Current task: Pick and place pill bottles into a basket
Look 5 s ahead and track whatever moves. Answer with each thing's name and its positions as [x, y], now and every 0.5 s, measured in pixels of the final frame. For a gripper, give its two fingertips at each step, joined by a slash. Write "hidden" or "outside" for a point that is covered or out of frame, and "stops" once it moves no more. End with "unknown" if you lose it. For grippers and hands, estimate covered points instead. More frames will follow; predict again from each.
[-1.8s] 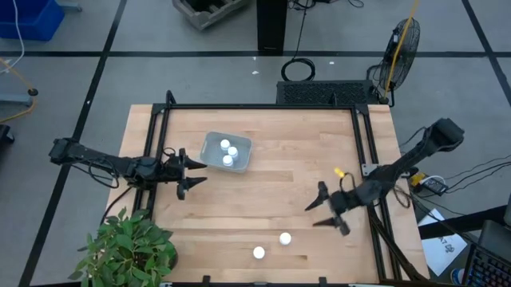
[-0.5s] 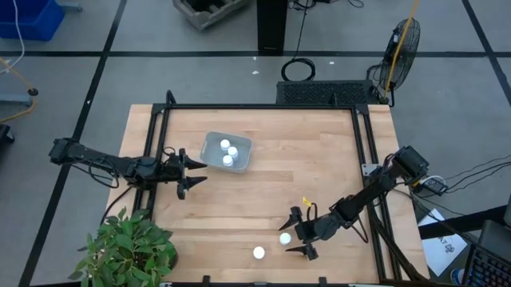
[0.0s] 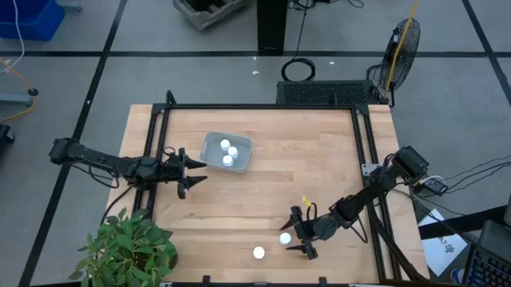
white pill bottle: [285, 238] [284, 237] [280, 230] [264, 193] [253, 168] [244, 149] stops
robot's right gripper: [285, 249]/[279, 231] [282, 243]/[280, 234] [278, 235]/[276, 227] [262, 201]/[262, 193] [249, 160]/[250, 152] [240, 151]/[241, 143] stops

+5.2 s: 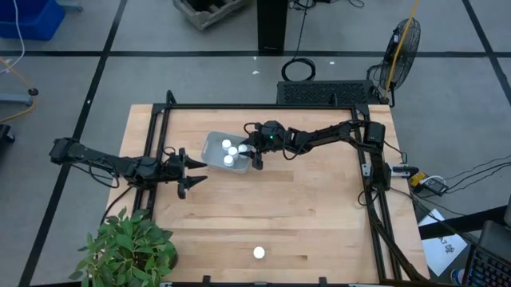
robot's left gripper: [207, 165]/[207, 177] [207, 165]/[207, 177] [207, 165]/[207, 177] [207, 165]/[207, 177] [207, 165]/[207, 176] [207, 165]/[207, 175] [211, 167]/[211, 177] [233, 186]/[233, 198] [253, 222]/[250, 236] [258, 239]/[254, 254] [261, 242]/[258, 257]
robot's right gripper: [239, 152]/[240, 143] [238, 151]/[239, 141] [251, 162]/[251, 153] [281, 181]/[281, 181] [306, 190]/[306, 190] [317, 188]/[317, 188] stops

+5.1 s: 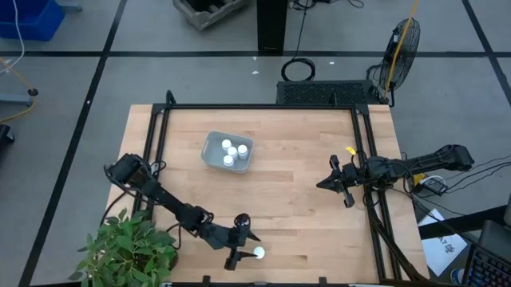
white pill bottle: [259, 253] [259, 253] [259, 253] [259, 253] [259, 253] [260, 248] [259, 234] [243, 201] [227, 168] [216, 151] [214, 149]
robot's left gripper: [260, 242]/[257, 256] [261, 239]/[258, 257] [260, 238]/[257, 258] [265, 243]/[261, 263] [264, 243]/[260, 261] [265, 246]/[263, 256] [266, 230]/[265, 239] [260, 190]/[261, 199] [235, 158]/[238, 166] [213, 142]/[218, 148] [215, 143]/[220, 149]

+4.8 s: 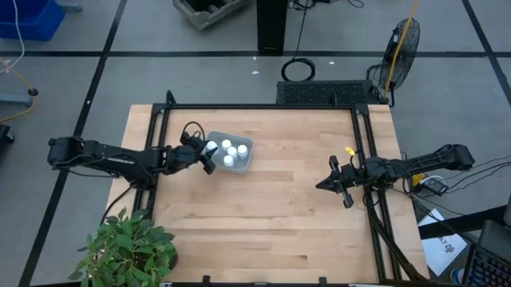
robot's left gripper: [212, 142]/[218, 148] [216, 145]/[222, 151] [217, 144]/[223, 151] [217, 143]/[224, 151] [218, 142]/[224, 151] [217, 163]/[217, 163] [205, 169]/[205, 169] [201, 173]/[201, 173] stops
robot's right gripper: [316, 187]/[316, 186] [316, 187]/[316, 186] [316, 187]/[316, 186] [316, 187]/[316, 186] [316, 187]/[316, 186] [316, 187]/[316, 186] [318, 185]/[318, 184] [326, 190]/[326, 190] [323, 177]/[323, 176] stops

